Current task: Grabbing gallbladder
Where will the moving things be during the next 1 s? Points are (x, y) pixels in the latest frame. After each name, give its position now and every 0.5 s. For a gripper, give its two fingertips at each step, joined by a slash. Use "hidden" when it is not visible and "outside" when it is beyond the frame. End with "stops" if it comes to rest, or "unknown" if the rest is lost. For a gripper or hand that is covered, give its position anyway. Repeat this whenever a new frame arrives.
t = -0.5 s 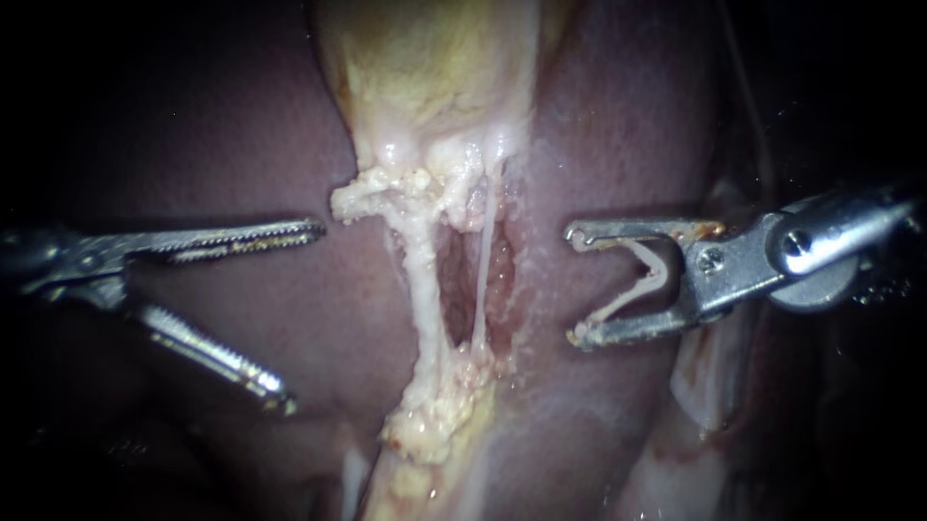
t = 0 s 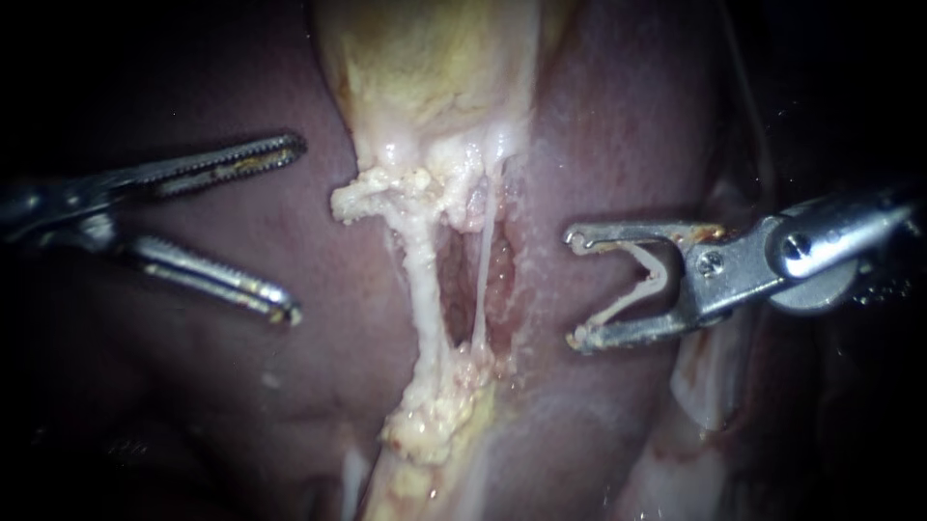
left gripper: (303, 143)/(297, 317) (374, 148)/(384, 246) (401, 159)/(401, 187)

